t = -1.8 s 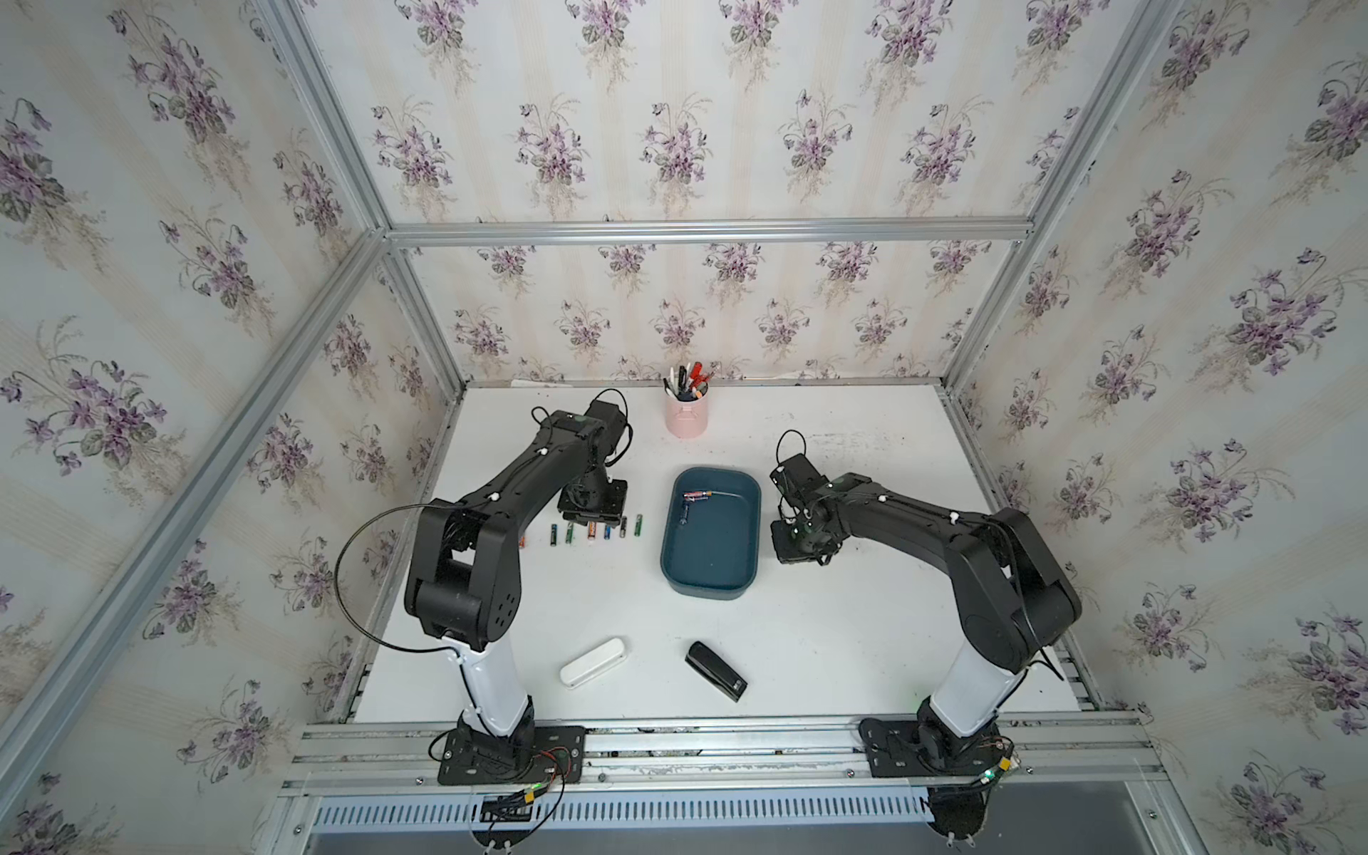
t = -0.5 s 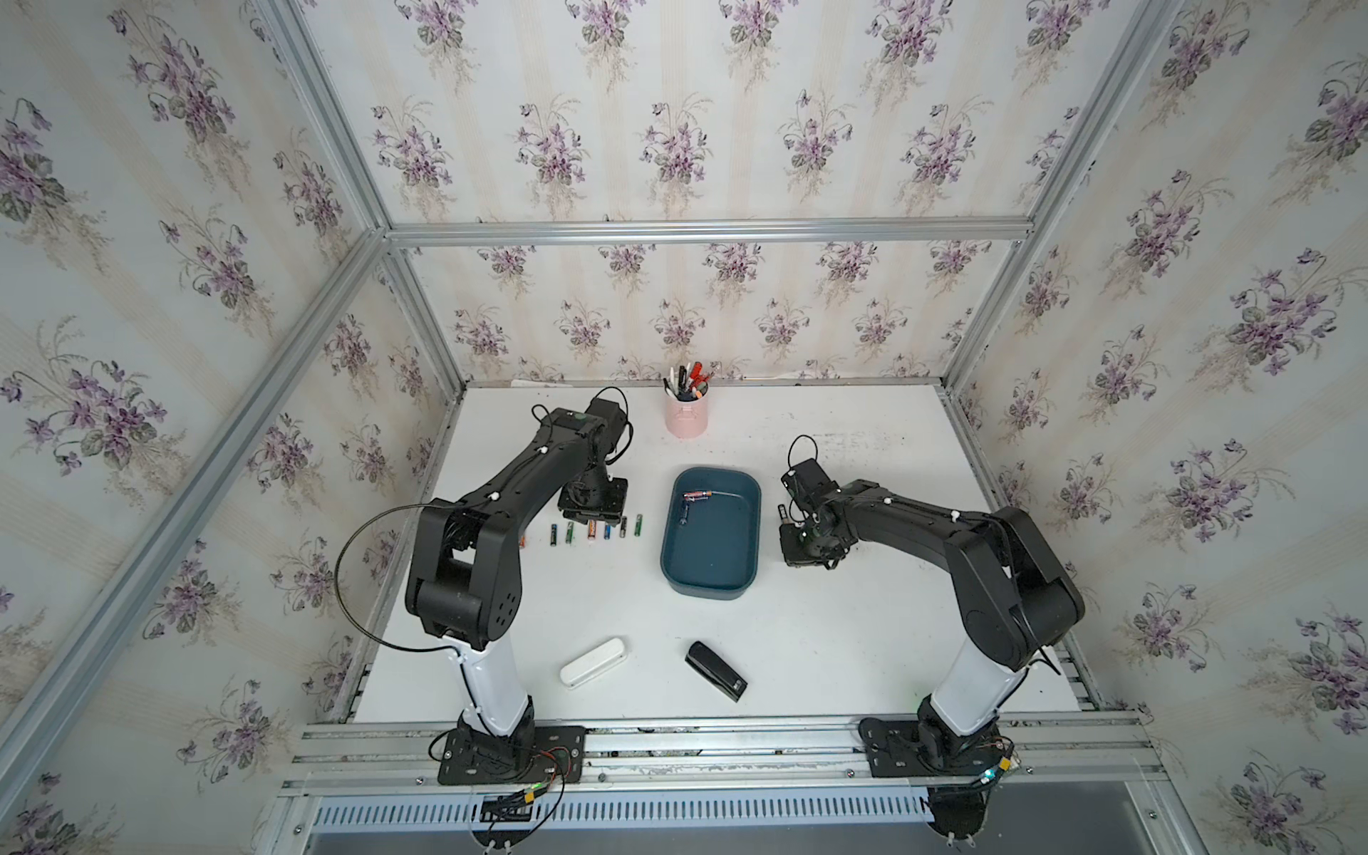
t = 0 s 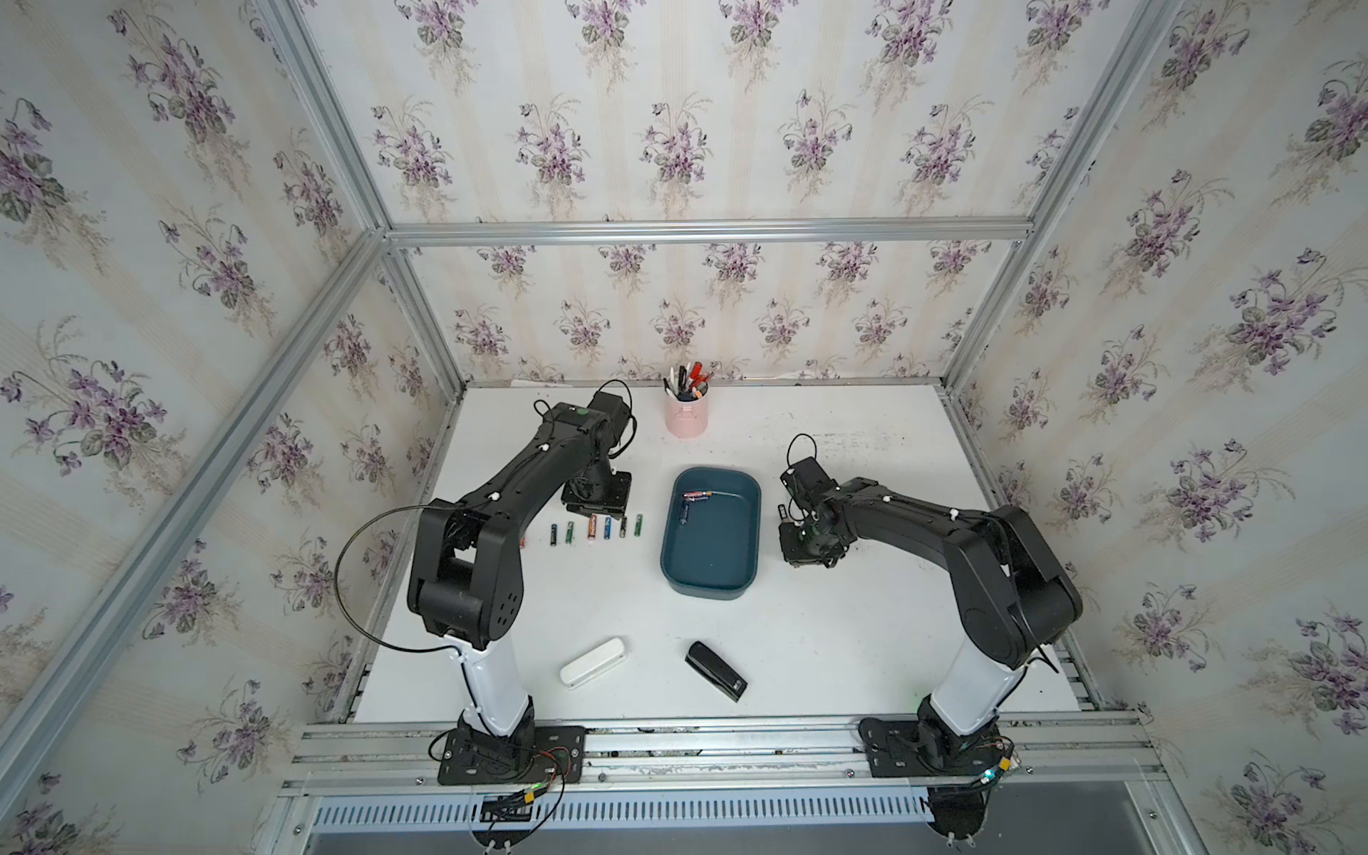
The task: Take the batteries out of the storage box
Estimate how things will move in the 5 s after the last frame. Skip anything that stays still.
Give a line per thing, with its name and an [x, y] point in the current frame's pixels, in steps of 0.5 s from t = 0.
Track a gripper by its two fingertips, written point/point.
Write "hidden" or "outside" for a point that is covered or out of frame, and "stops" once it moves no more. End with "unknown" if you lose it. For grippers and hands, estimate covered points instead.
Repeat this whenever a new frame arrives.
robot's left gripper: [591, 514]/[618, 517] [611, 499]/[638, 504] [673, 484]/[700, 497] [681, 494]/[706, 509] [683, 502]/[707, 517] [683, 506]/[708, 520] [687, 512]/[710, 524] [679, 512]/[704, 526] [673, 513]/[699, 529] [674, 521]/[700, 532] [688, 528]/[702, 532]
robot's right gripper: [791, 558]/[800, 557] [788, 543]/[799, 543] [803, 519]/[815, 519] [821, 517]/[834, 517] stops

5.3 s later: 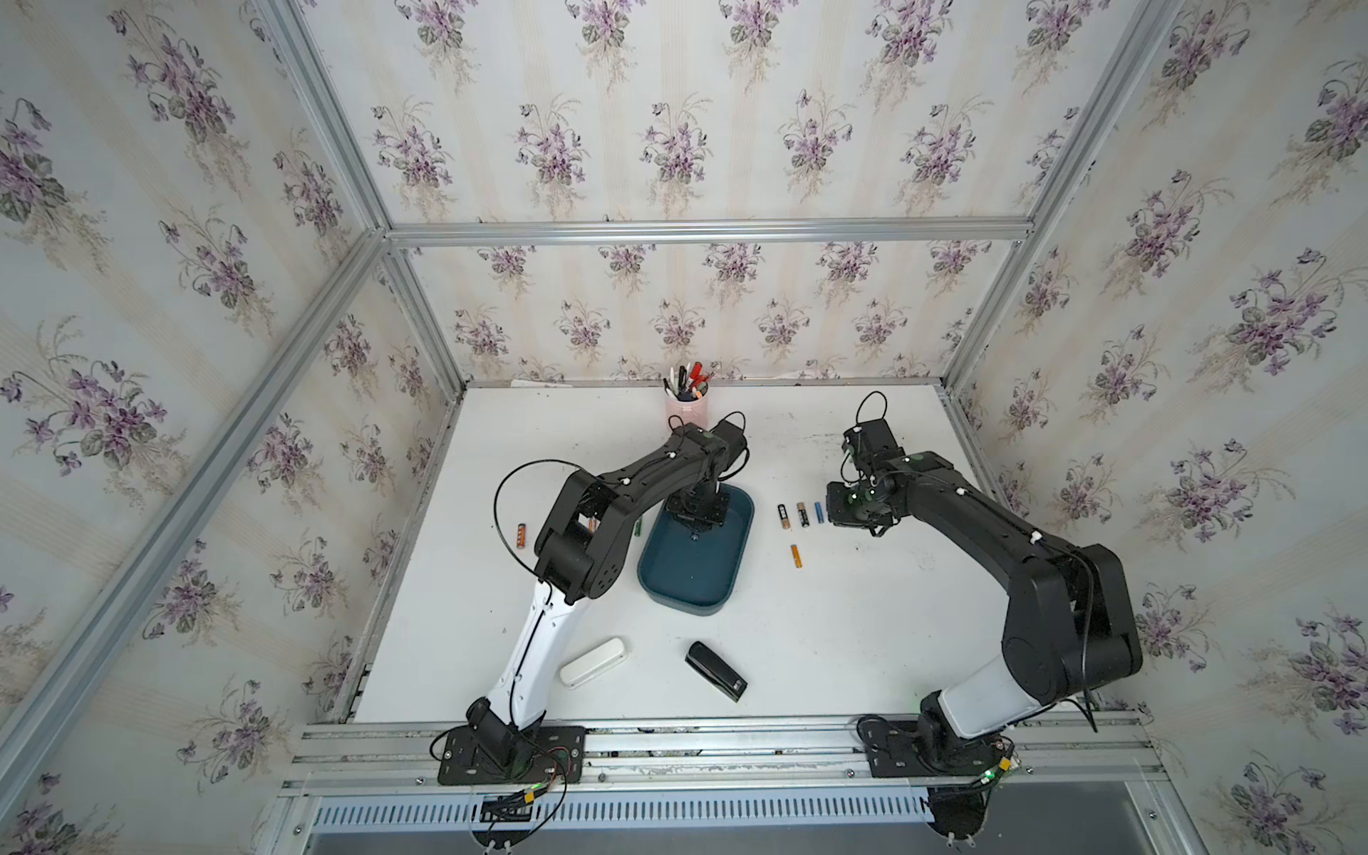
robot's left gripper: [695, 530]/[703, 532] [702, 533]/[709, 534] [690, 505]/[696, 505] [629, 521]/[636, 521] [620, 550]/[628, 550] [631, 570]/[639, 569] [634, 575]/[643, 574] [634, 575]/[647, 574] [635, 567]/[650, 566] stops
robot's right gripper: [831, 516]/[843, 517] [830, 515]/[841, 516] [790, 504]/[802, 505] [724, 513]/[735, 513] [736, 512]/[747, 510] [741, 493]/[753, 491] [739, 482]/[750, 480] [742, 484]/[754, 482] [722, 503]/[736, 498] [705, 507]/[718, 501] [704, 510]/[717, 503]

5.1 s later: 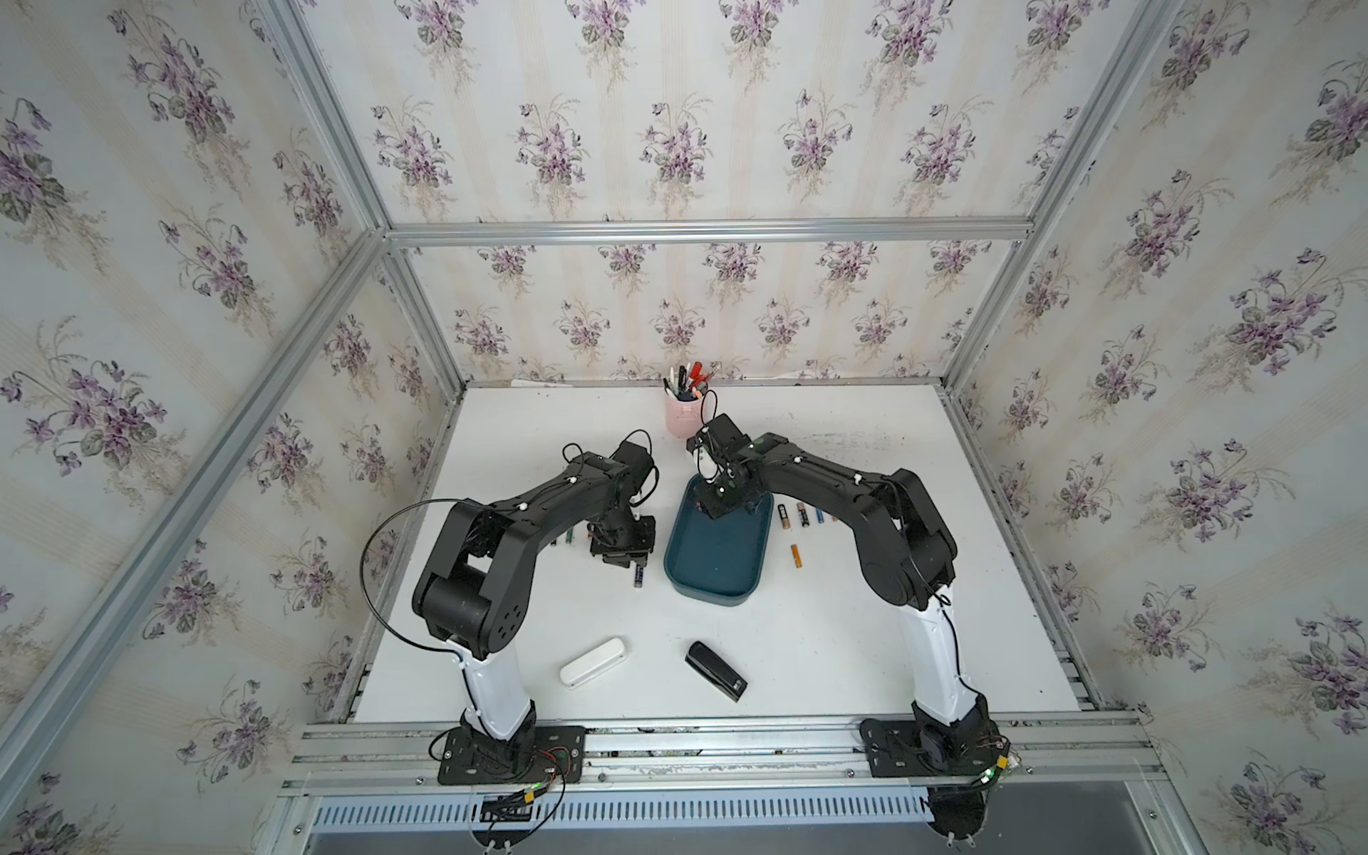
robot's left gripper: [629, 565]/[645, 564] [628, 565]/[644, 565] [628, 564]/[644, 563] [627, 563]/[643, 562] [627, 552]/[643, 551] [628, 540]/[643, 540] [629, 536]/[645, 535] [628, 538]/[645, 538] [629, 537]/[646, 537] [630, 530]/[648, 529] [648, 491]/[670, 494]
robot's right gripper: [704, 509]/[716, 502] [705, 517]/[719, 508] [712, 520]/[718, 517] [704, 518]/[712, 514] [710, 513]/[714, 511] [731, 515]/[735, 514] [799, 528]/[803, 527] [812, 547]/[817, 546] [808, 549]/[814, 549] [806, 548]/[816, 548] [801, 526]/[813, 525]

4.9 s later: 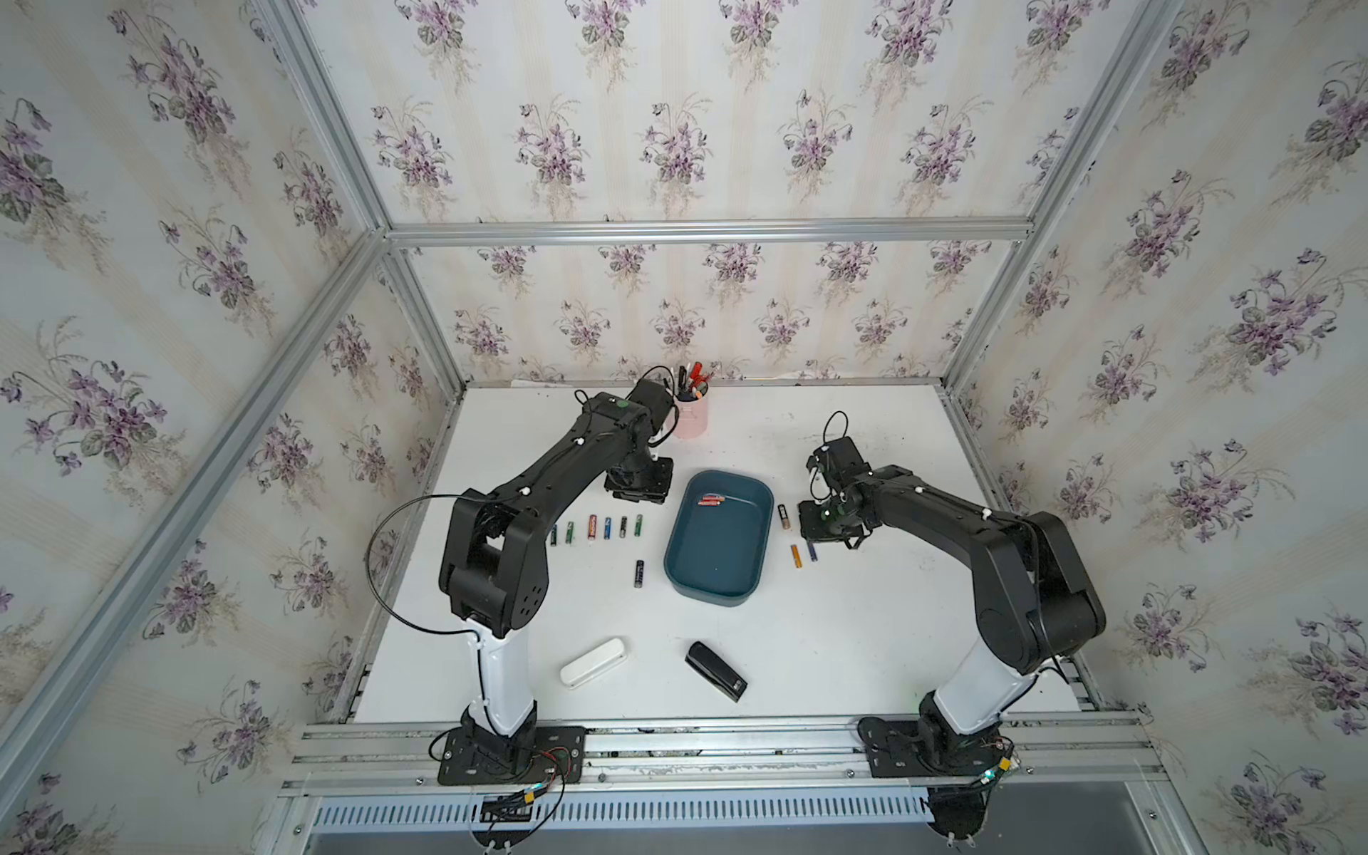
red battery: [708, 502] [708, 502] [708, 502] hidden hidden hidden hidden hidden hidden hidden [616, 571]
robot's left gripper: [640, 499]/[661, 501] [692, 481]/[712, 489] [708, 495]/[727, 506] [711, 498]/[727, 511] [707, 498]/[723, 512] [706, 506]/[717, 515] [709, 515]/[714, 518] [716, 521]/[720, 523] [703, 503]/[708, 504] [632, 539]/[636, 539] [616, 571]/[620, 571]
robot's right gripper: [803, 533]/[814, 532] [802, 515]/[815, 515] [810, 516]/[823, 516] [813, 518]/[825, 518] [814, 517]/[827, 517] [814, 516]/[827, 516] [814, 516]/[827, 515] [811, 515]/[823, 514] [804, 500]/[816, 500] [783, 488]/[795, 487] [782, 489]/[794, 487]

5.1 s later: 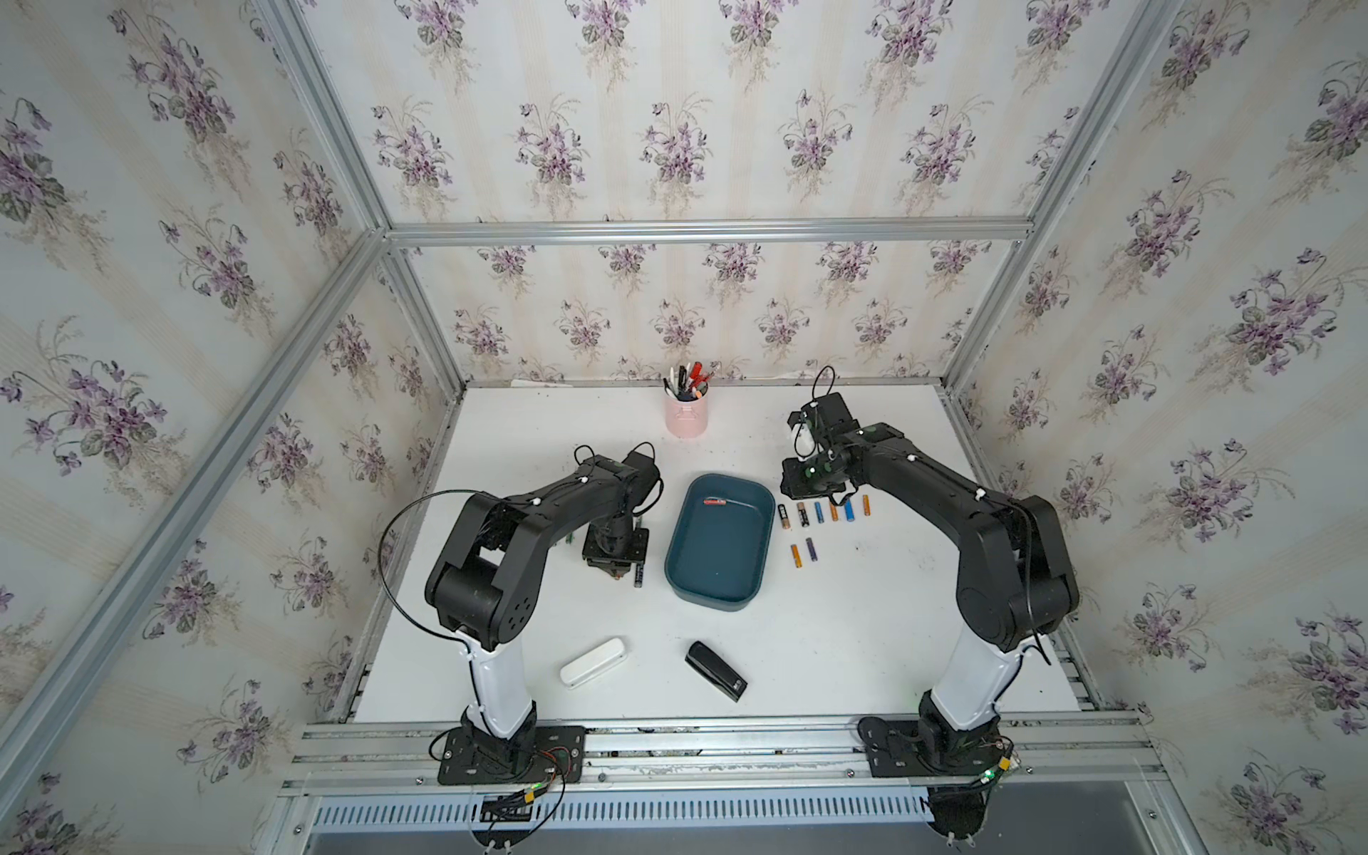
robot's left gripper: [616, 574]/[620, 574] [614, 579]/[623, 579] [612, 573]/[627, 574] [609, 561]/[630, 562] [590, 560]/[617, 560] [584, 563]/[613, 563] [584, 568]/[614, 567] [586, 564]/[615, 563] [592, 562]/[621, 560] stops
robot's right gripper: [782, 489]/[795, 488] [783, 491]/[795, 490] [782, 493]/[794, 492] [760, 483]/[773, 481] [717, 501]/[729, 495] [705, 500]/[716, 493] [706, 507]/[717, 499] [707, 511]/[719, 503] [704, 507]/[719, 495] stops

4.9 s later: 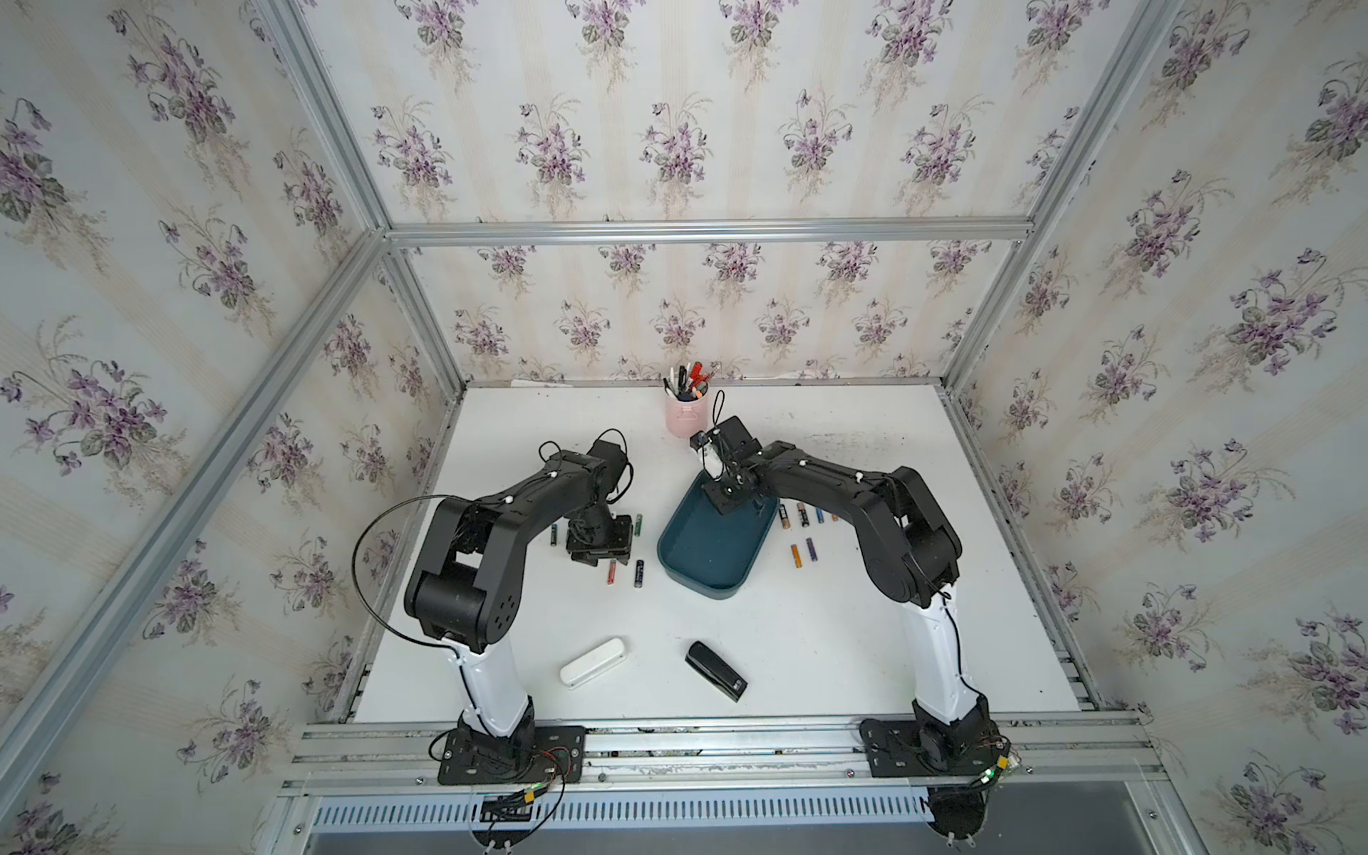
robot's left gripper: [597, 564]/[625, 563] [598, 561]/[626, 560] [598, 555]/[627, 554] stops
robot's right gripper: [709, 500]/[725, 488] [709, 503]/[720, 495] [716, 507]/[722, 504] [719, 516]/[725, 513] [718, 512]/[723, 509] [719, 498]/[725, 496] [777, 482]/[783, 481] [820, 531]/[827, 531] [821, 534]/[830, 534] stops

